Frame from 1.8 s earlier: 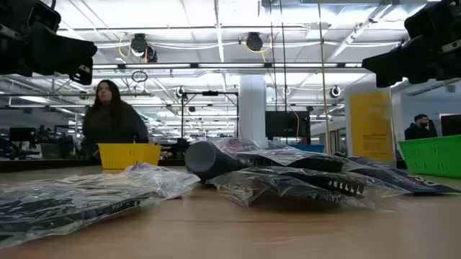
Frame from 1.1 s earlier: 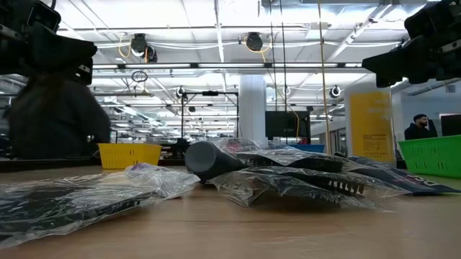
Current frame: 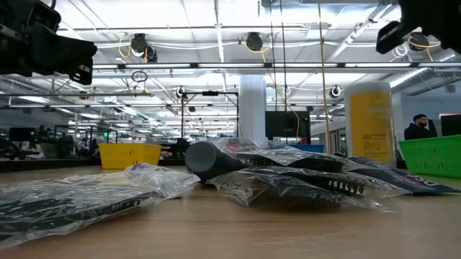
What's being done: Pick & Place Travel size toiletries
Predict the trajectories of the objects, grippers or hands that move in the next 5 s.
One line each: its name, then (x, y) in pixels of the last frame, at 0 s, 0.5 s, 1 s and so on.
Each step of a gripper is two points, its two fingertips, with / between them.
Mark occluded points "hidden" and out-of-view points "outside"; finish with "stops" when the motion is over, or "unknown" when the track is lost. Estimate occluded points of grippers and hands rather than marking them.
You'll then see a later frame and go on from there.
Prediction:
dark blue tube: (393, 175) (393, 175) (393, 175) (389, 173) (374, 159) (371, 119) (442, 108) (447, 130) (435, 139) hidden hidden
robot's left gripper: (95, 48)/(93, 46) (97, 48)/(94, 46) (103, 49)/(101, 48) (109, 55)/(108, 54) stops
robot's right gripper: outside (343, 60)/(342, 62) (362, 89)/(349, 110) (363, 169)/(370, 175) (346, 186)/(349, 185) (355, 126)/(355, 128) outside (456, 136)/outside (450, 136)/(453, 135) (439, 151)/(442, 149) (412, 155)/(417, 154)

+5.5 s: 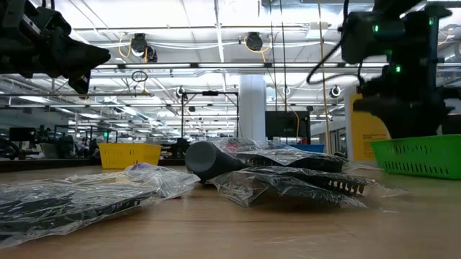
small white toiletry: (170, 177) (170, 177) (170, 177) (170, 177) (170, 177) (170, 176) (170, 176) (167, 146) (194, 113) (212, 122) (210, 141)
robot's left gripper: (110, 56)/(109, 54) (114, 40)/(113, 38) (152, 77)/(152, 76) (185, 95)/(188, 92) (197, 141)/(220, 128) (180, 171)/(205, 163) (190, 176)/(208, 171) (172, 162)/(175, 162) (220, 91)/(220, 91) (216, 128)/(218, 128) (215, 140)/(222, 138)
robot's right gripper: (401, 150)/(417, 146) (292, 83)/(298, 89) (267, 102)/(269, 107) (270, 133)/(272, 133) (282, 148)/(281, 146) (279, 141)/(278, 139) (276, 133)/(275, 132) stops

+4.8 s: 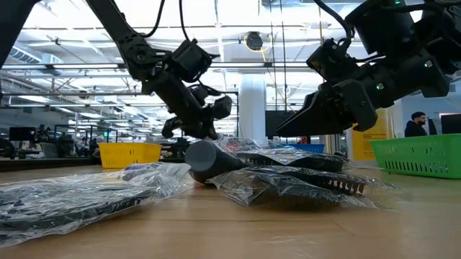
small gray toiletry: hidden hidden hidden hidden hidden hidden hidden (277, 140) (297, 116) (293, 129) hidden
robot's left gripper: (215, 139)/(217, 138) (217, 133)/(230, 126) (220, 89)/(231, 77) (222, 61)/(234, 43) (217, 69)/(228, 56) (214, 75)/(226, 63) (215, 74)/(226, 62) (214, 75)/(226, 63) (214, 75)/(226, 63) (218, 71)/(230, 57) (222, 64)/(234, 50)
robot's right gripper: (274, 135)/(274, 133) (276, 135)/(276, 134) (293, 130)/(294, 131) (287, 141)/(288, 139) (287, 130)/(283, 132) (241, 137)/(253, 148) (239, 178)/(251, 181) (260, 143)/(268, 148) (286, 113)/(296, 117) (277, 131)/(288, 135) (279, 150)/(292, 154)

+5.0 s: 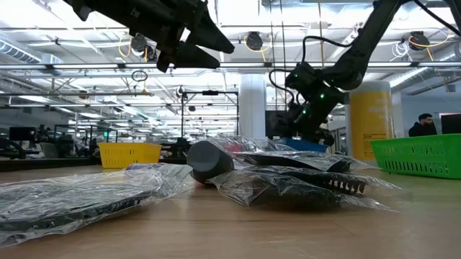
robot's left gripper: (222, 64)/(234, 50) (223, 64)/(235, 49) (193, 43)/(196, 31) (181, 62)/(175, 47) (200, 103)/(188, 94) (227, 99)/(216, 88) (208, 133)/(226, 113) (215, 129)/(218, 136) (227, 158)/(227, 165) (229, 168)/(229, 169) (219, 113)/(219, 113)
robot's right gripper: (279, 150)/(292, 154) (275, 132)/(290, 137) (252, 83)/(260, 91) (285, 74)/(281, 89) (301, 104)/(294, 114) (304, 107)/(296, 118) (304, 108)/(296, 119) (304, 109)/(296, 120) (302, 110)/(296, 120) (302, 108)/(297, 121) (301, 111)/(297, 123)

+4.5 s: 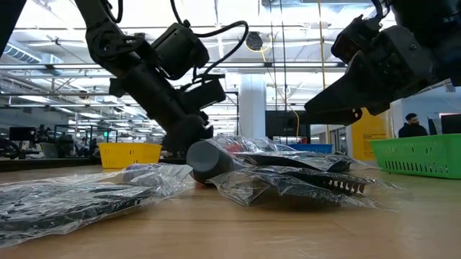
robot's left gripper: (229, 168)/(229, 169) (219, 113)/(219, 113) (205, 122)/(206, 122) (210, 140)/(212, 139) (217, 123)/(226, 114) (229, 99)/(237, 90) (213, 112)/(221, 104) (211, 112)/(219, 105) stops
robot's right gripper: (302, 108)/(297, 121) (301, 111)/(297, 123) (299, 109)/(297, 122) (298, 108)/(296, 121) (298, 112)/(296, 123) (275, 134)/(277, 138) (248, 173)/(248, 171) (250, 172)/(252, 172) (347, 130)/(350, 133) (422, 136)/(430, 137) (428, 161)/(437, 160)

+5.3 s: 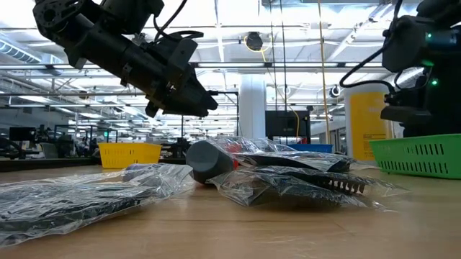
plastic-wrapped hand mirror: (287, 157) (287, 157) (287, 157) (287, 157) (287, 157) (287, 158) (281, 153) (278, 146) (271, 115) (260, 103) (252, 95)
dark gray tube: (210, 161) (210, 161) (210, 161) (210, 161) (210, 161) (209, 161) (203, 161) stops
robot's left gripper: (211, 113)/(218, 107) (214, 108)/(220, 101) (222, 15)/outside outside (187, 95)/(182, 85) (214, 102)/(213, 89) (223, 104)/(223, 89) (228, 69)/(229, 51) (236, 76)/(240, 49) (239, 91)/(243, 70) (242, 76)/(243, 72)
robot's right gripper: (426, 167)/(440, 166) (415, 154)/(430, 155) (343, 67)/(344, 81) (331, 44)/(318, 60) (324, 102)/(310, 131) (278, 122)/(265, 155) (253, 162)/(248, 173) (253, 122)/(253, 122) (266, 80)/(266, 80) (256, 61)/(256, 61) (255, 61)/(255, 61)

